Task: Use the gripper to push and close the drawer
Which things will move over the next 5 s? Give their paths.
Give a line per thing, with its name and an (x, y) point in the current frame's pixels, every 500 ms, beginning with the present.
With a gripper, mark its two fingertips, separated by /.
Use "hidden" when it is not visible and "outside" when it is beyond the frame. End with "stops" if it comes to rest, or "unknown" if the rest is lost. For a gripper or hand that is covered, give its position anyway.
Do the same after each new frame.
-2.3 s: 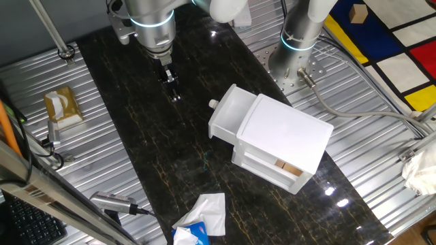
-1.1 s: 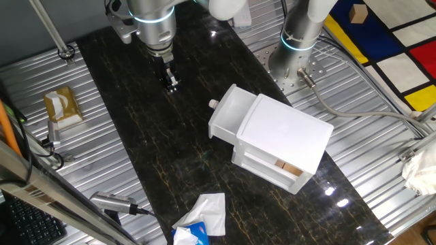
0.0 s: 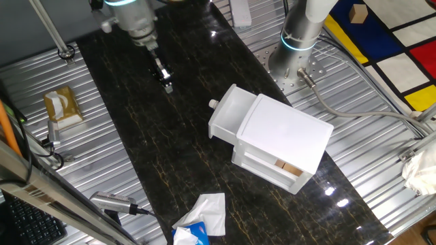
gripper: (169, 91)/(169, 91) (170, 93)/(170, 93) (170, 95)/(170, 95) (170, 98)/(170, 98) (170, 99)/(170, 99) (169, 98)/(169, 98) (169, 98)/(169, 98) (170, 97)/(170, 97) (170, 98)/(170, 98) (170, 98)/(170, 98) (175, 99)/(175, 99)

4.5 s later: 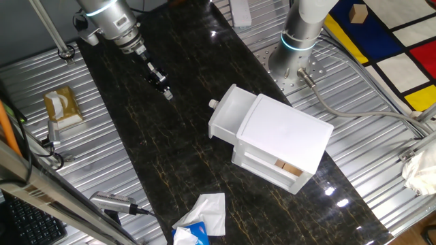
gripper: (170, 98)/(170, 98) (175, 100)/(175, 100) (186, 106)/(186, 106) (201, 118)/(201, 118) (207, 125)/(207, 125) stops

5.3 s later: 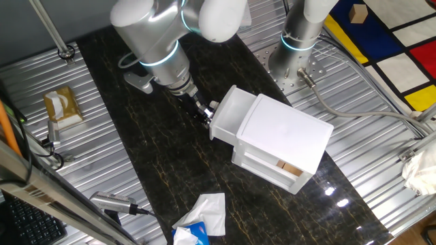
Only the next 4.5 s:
white plastic drawer: (251, 127) (251, 127) (255, 129) (259, 130) (266, 133) (271, 135) (277, 138) stops
gripper: (208, 126)/(208, 126) (209, 126)/(209, 126) (215, 125)/(215, 125) (219, 125)/(219, 125) (226, 127)/(226, 127) (230, 131)/(230, 131) (234, 135)/(234, 135) (234, 136)/(234, 136) (225, 133)/(225, 133) (214, 128)/(214, 128)

